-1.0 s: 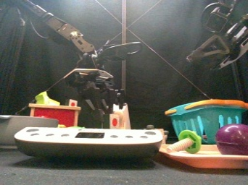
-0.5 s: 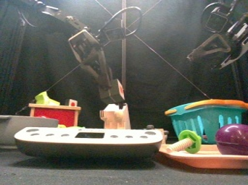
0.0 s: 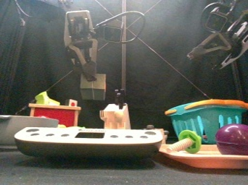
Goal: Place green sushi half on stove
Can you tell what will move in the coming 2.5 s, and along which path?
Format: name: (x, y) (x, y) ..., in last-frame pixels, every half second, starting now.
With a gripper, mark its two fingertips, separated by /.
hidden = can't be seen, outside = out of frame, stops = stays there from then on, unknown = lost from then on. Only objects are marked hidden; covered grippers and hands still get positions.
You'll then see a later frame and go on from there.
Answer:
green sushi half: (93, 87) (95, 90) (102, 95) (99, 107) (101, 117) (101, 117)
left gripper: (91, 81)/(91, 82) (99, 86)/(85, 87) (115, 92)/(90, 94) (112, 102)/(84, 102) (117, 105)/(83, 109) (119, 104)/(82, 109)
right gripper: (188, 57)/(213, 69) (189, 59)/(214, 68) (191, 60)/(214, 68) (193, 60)/(215, 68) (192, 59)/(214, 67) (192, 58)/(214, 67)

